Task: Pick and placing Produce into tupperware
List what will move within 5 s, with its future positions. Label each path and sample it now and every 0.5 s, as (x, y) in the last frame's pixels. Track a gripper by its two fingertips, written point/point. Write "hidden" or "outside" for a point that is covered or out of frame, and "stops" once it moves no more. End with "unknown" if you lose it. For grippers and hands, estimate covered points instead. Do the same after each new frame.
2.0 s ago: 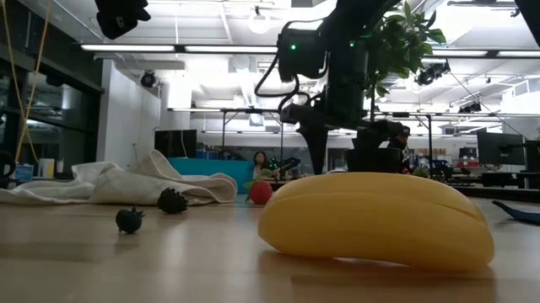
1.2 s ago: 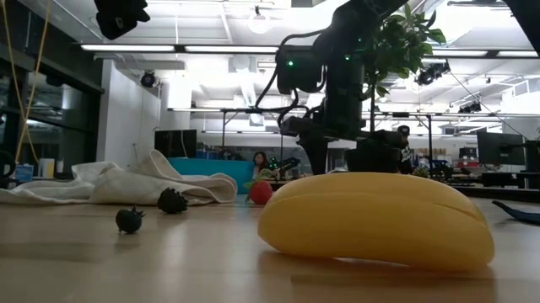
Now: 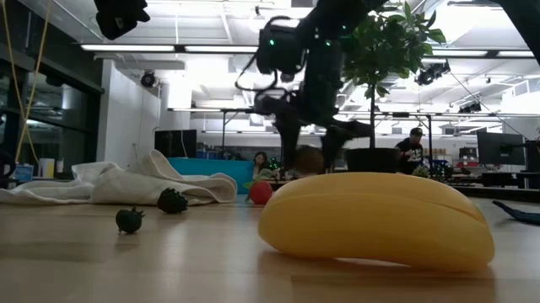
brown round kiwi: (308, 161) (251, 94) (224, 30) hidden hidden hidden hidden hidden hidden hidden hidden
robot's left gripper: (148, 20)/(145, 9) (153, 17)/(149, 9) (179, 6)/outside outside outside outside outside outside stops
robot's right gripper: (289, 170)/(315, 176) (231, 95)/(252, 111) (206, 26)/(224, 52) outside/(202, 1) outside stops

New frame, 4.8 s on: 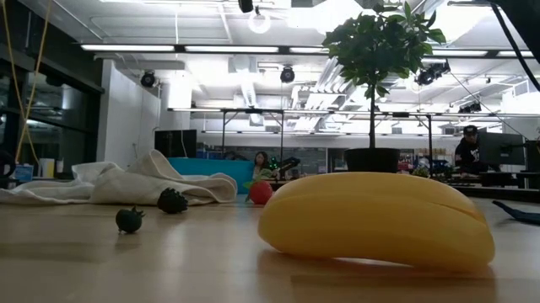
brown round kiwi: hidden hidden hidden hidden hidden hidden hidden (180, 0) (193, 24) (201, 61) (210, 98)
robot's left gripper: outside outside outside outside outside outside outside outside (196, 35)/(198, 25) (200, 88)/(207, 80) (212, 122)/(225, 115)

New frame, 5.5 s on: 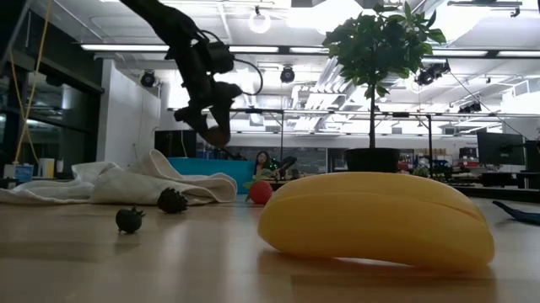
robot's left gripper: (211, 142)/(227, 136) (208, 151)/(226, 146) (207, 154)/(227, 149) (217, 148)/(233, 133) (212, 106)/(217, 91) (189, 54)/(185, 36) (144, 3)/outside outside outside outside outside
robot's right gripper: outside outside outside outside outside outside outside/(325, 7) outside/(307, 20) outside/(319, 11) outside outside

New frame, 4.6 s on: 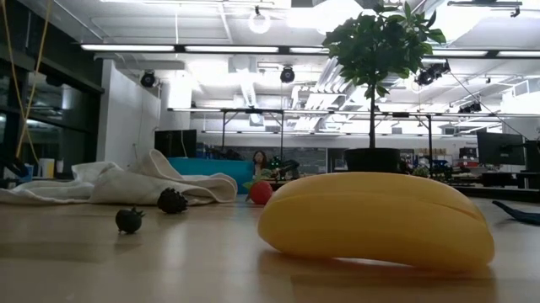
robot's left gripper: outside outside outside outside outside (5, 176)/outside (13, 192)/outside (16, 198)/outside outside outside outside

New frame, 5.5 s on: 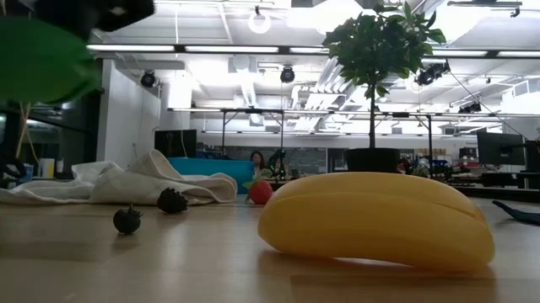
green toy vegetable: (39, 61) (137, 16) (166, 4) hidden hidden (152, 0) (153, 3) (164, 23) (188, 61) (205, 99) (207, 133)
robot's left gripper: (71, 80)/outside (164, 33)/(142, 12) (173, 10)/outside outside outside outside outside (165, 22)/(176, 22) (199, 60)/(207, 55) (205, 110)/(211, 106) (208, 138)/(214, 133)

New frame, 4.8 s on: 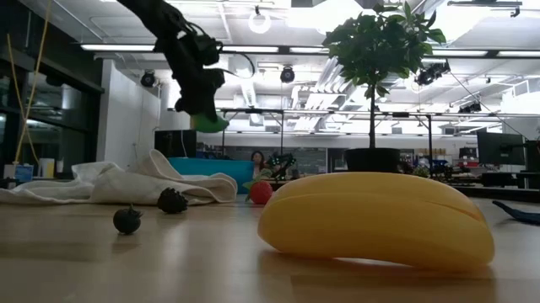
green toy vegetable: (208, 122) (204, 149) (201, 155) hidden hidden hidden hidden hidden hidden hidden hidden
robot's left gripper: (209, 128)/(215, 123) (203, 153)/(209, 148) (201, 160)/(207, 155) (201, 160)/(209, 153) (215, 143)/(221, 132) (222, 108)/(221, 90) (213, 63)/(207, 45) (191, 16)/outside outside outside outside

